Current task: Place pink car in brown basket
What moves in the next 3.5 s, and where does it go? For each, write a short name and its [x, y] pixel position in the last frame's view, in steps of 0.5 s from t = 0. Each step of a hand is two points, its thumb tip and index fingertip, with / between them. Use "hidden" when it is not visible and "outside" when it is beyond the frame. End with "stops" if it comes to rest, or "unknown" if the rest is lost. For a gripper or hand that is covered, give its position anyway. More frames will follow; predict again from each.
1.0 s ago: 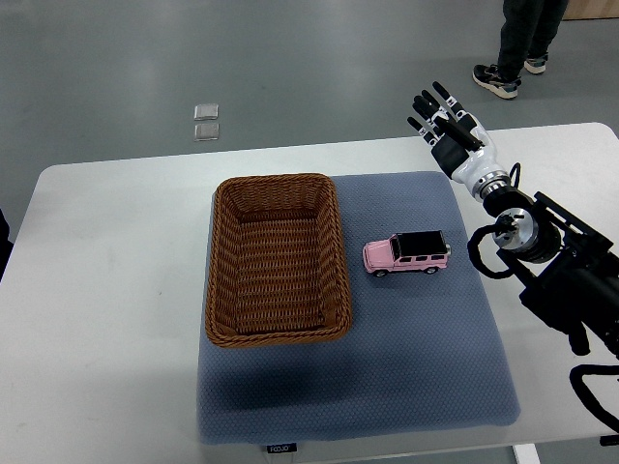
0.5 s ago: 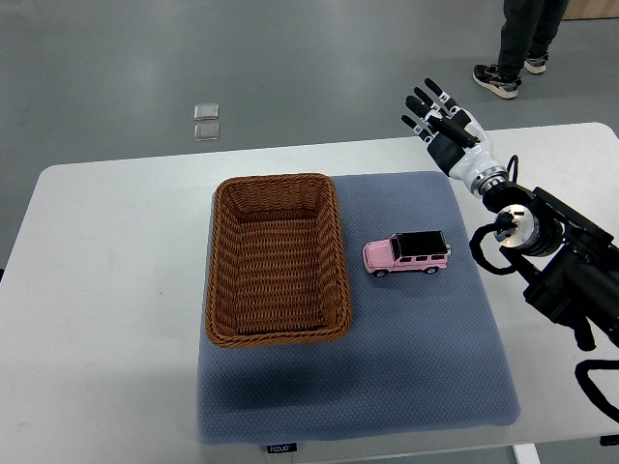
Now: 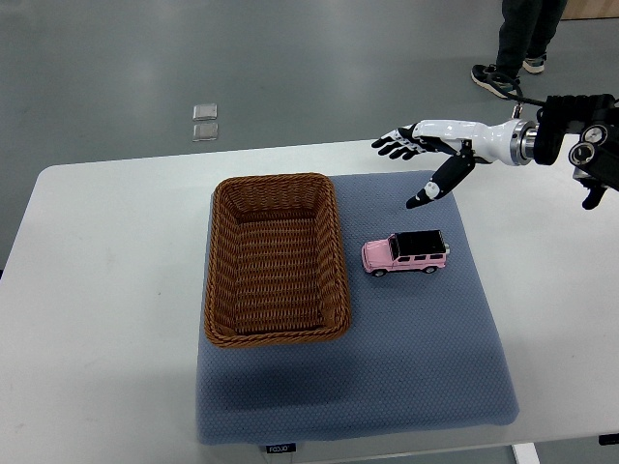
pink toy car: [406, 253] [406, 253] [407, 253] [400, 225] [359, 181] [277, 225] [275, 248] [278, 250]
five-fingered robot hand: [409, 205]/[379, 153] [415, 254]/[380, 209] [421, 276]/[393, 230] [417, 241]/[394, 203] [378, 197]/[357, 155] [299, 237]/[272, 198] [308, 232]/[279, 192] [367, 145]/[344, 93]

